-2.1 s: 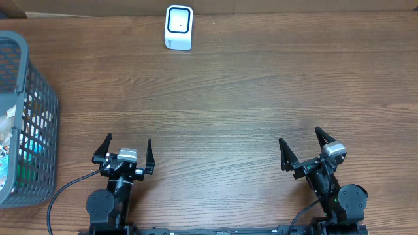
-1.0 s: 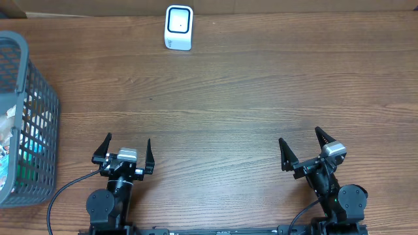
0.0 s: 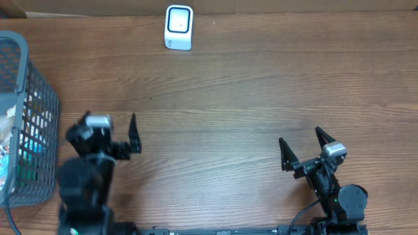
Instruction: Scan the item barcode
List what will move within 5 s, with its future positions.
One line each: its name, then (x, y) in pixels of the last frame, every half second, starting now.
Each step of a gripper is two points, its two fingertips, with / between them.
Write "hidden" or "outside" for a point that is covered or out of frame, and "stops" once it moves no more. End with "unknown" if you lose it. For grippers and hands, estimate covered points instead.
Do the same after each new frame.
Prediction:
robot's left gripper: (91, 113)/(133, 114) (89, 54)/(131, 53) outside outside (1, 127)/(25, 104) (12, 125)/(29, 109) (18, 122)/(25, 116) outside outside outside outside/(20, 139)

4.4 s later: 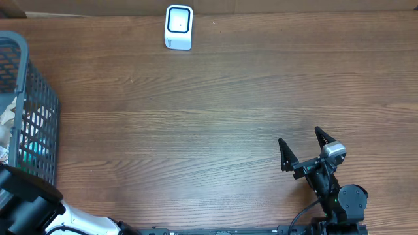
beige and brown snack pouch: (18, 125) (17, 120) (16, 115) (16, 112) hidden hidden (163, 70) (197, 81) (219, 110) (219, 128) (219, 128)
robot's left gripper: outside outside/(22, 140) (1, 149)/(28, 141) (14, 143)/(14, 143) outside outside (124, 63)/(124, 63) (182, 79)/(182, 79) (209, 93)/(215, 108) (148, 44)/(185, 60) outside

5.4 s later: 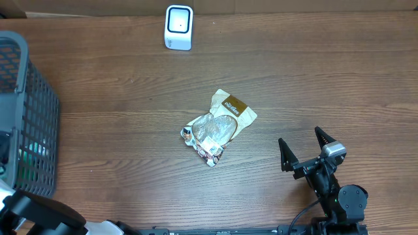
jar with green lid: (25, 170) (25, 170) hidden hidden (129, 46) (146, 81) (156, 104) stops
robot's left gripper: outside/(12, 148) (10, 191)/(30, 158) (24, 189)/(37, 169) outside (24, 40)/(47, 25) (144, 81)/(163, 84) (142, 102)/(170, 106) (75, 48)/(117, 39) outside (27, 165)/(38, 141) (37, 160)/(41, 152)

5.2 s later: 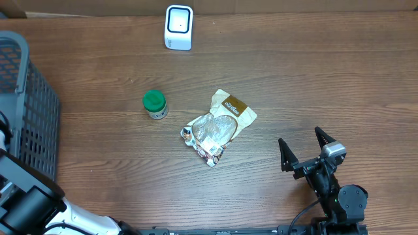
small teal tissue pack: hidden hidden (169, 46) (198, 84) (193, 81) stops
teal crinkled packet: hidden (2, 170) (2, 170) (2, 170) (2, 170) (2, 170) hidden hidden (1, 150) (27, 84) hidden
robot's left gripper: (36, 157)/(37, 155) outside (196, 62)/(200, 63) (194, 87)/(213, 83) (167, 54)/(187, 51) outside outside/(21, 147) (5, 179)/(27, 159) (10, 174)/(10, 173) outside (197, 54)/(198, 54)

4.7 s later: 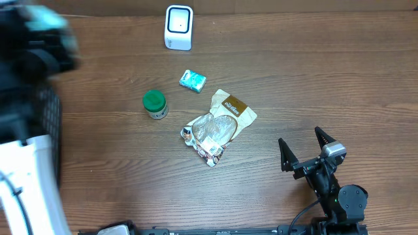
teal crinkled packet: (50, 26) hidden (272, 123) stops
robot's left gripper: (57, 35)/(57, 35) (251, 84)/(251, 85) (261, 104)/(273, 112) (105, 29)/(126, 27) outside outside/(8, 173) (8, 195)/(11, 185) (6, 191)/(11, 179) (11, 194)/(14, 188) (6, 170)/(6, 170) (21, 56)/(21, 56)

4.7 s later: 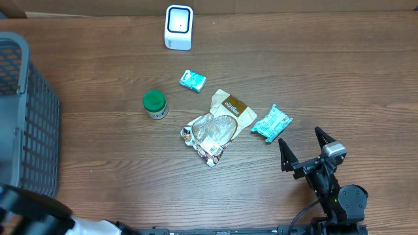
small orange pack: hidden hidden (176, 101) (180, 115) stops
robot's left gripper: outside (106, 55)/(107, 55) (175, 96)/(175, 97) (170, 98)/(184, 102) (99, 59)/(133, 58) (41, 73)/(76, 59) stops
robot's right gripper: (282, 140)/(314, 128) (282, 140)/(314, 128) (282, 140)/(314, 128) (282, 140)/(314, 128) (282, 140)/(314, 128) (282, 140)/(314, 128) (282, 140)/(314, 128) (289, 135)/(323, 126) (281, 135)/(311, 123) (258, 111)/(278, 117) (263, 125)/(277, 134)

